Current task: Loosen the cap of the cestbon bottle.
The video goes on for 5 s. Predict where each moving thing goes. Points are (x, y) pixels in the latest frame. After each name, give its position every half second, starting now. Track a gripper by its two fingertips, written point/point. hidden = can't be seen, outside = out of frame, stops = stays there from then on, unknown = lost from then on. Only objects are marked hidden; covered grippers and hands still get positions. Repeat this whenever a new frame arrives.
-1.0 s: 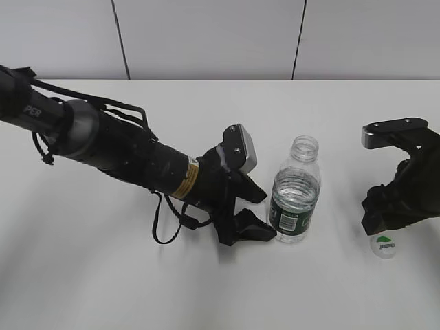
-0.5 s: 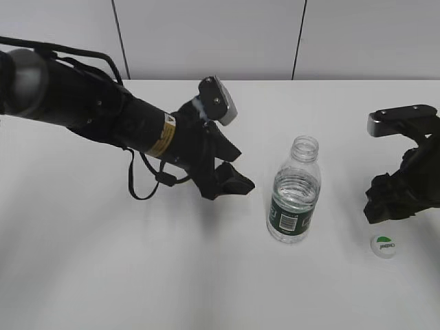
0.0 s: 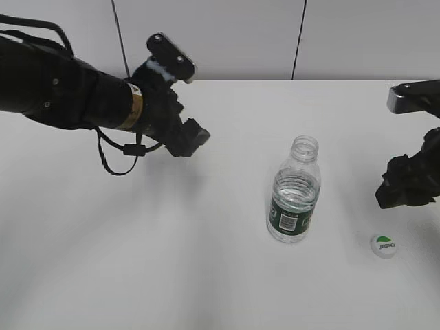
robot's left gripper: (195, 118)/(216, 142) (105, 126)/(143, 140) (68, 155)/(113, 164) outside/(14, 108) outside outside stops
robot's right gripper: (382, 204)/(415, 196) (412, 193)/outside outside outside outside stops

